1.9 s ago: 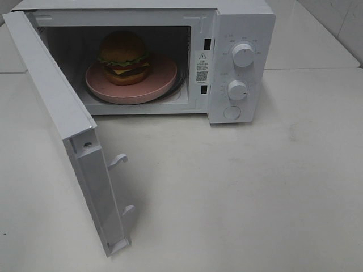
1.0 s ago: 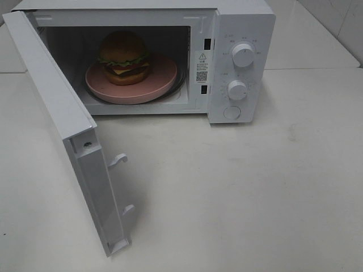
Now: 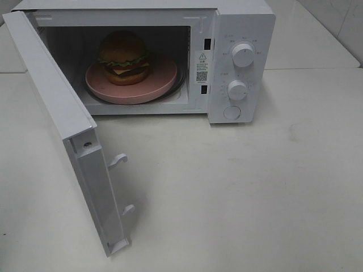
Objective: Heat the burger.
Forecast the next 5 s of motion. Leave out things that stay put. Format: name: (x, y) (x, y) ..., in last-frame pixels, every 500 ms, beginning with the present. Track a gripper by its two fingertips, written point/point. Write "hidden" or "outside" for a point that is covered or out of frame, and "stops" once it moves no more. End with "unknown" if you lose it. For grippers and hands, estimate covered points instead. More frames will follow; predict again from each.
white microwave door: (64, 122) (64, 122) (64, 122) (64, 122) (80, 112) (97, 102) (112, 90) (118, 74) (119, 70) stops
left gripper: outside outside outside outside outside outside (100, 88)/(105, 90) (127, 67)/(133, 67) (148, 58)/(154, 59) (163, 57)/(169, 57) (180, 68)/(186, 69)

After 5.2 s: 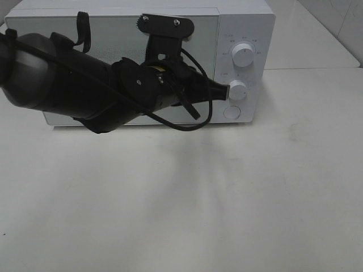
left gripper: (187, 73)/(193, 74) (195, 109)/(200, 113) outside outside outside outside outside outside outside outside outside

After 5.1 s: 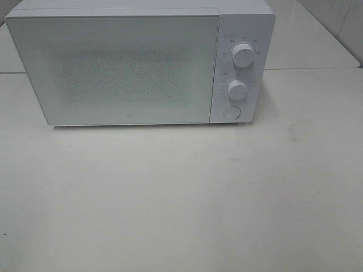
right gripper: outside outside outside outside outside outside (325, 62)/(354, 56) (300, 65)/(332, 66) (277, 78)/(310, 80) (253, 91)/(288, 94) (233, 100)/(269, 103)

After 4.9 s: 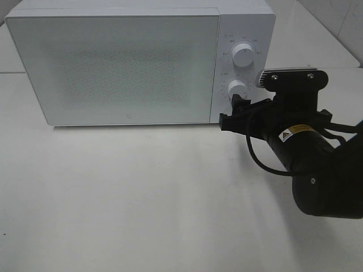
right gripper: (235, 101)/(271, 105) (225, 95)/(263, 97) (218, 89)/(256, 91) (223, 89)/(251, 91) (228, 89)/(248, 91) (229, 87)/(247, 93) (230, 86)/(246, 95) (233, 83)/(243, 97) (238, 82)/(238, 99) (240, 82)/(235, 100) (241, 82)/(235, 100)

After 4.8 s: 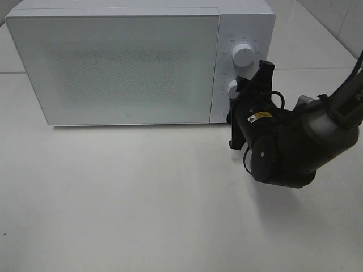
right gripper: (241, 82)/(235, 100) (241, 82)/(235, 100) (247, 86)/(239, 118) (250, 93)/(252, 132) (239, 112)/(265, 140) (243, 138)/(280, 143) (285, 139)/(317, 146) (328, 139)/(354, 148) outside outside outside

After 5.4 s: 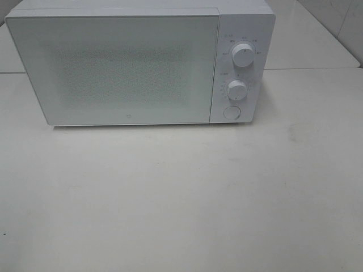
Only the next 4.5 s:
right gripper: outside outside outside outside outside (309, 50)/(337, 44) (268, 80)/(292, 80) (244, 100)/(260, 102) (234, 108)/(245, 110) (238, 111)/(246, 115)

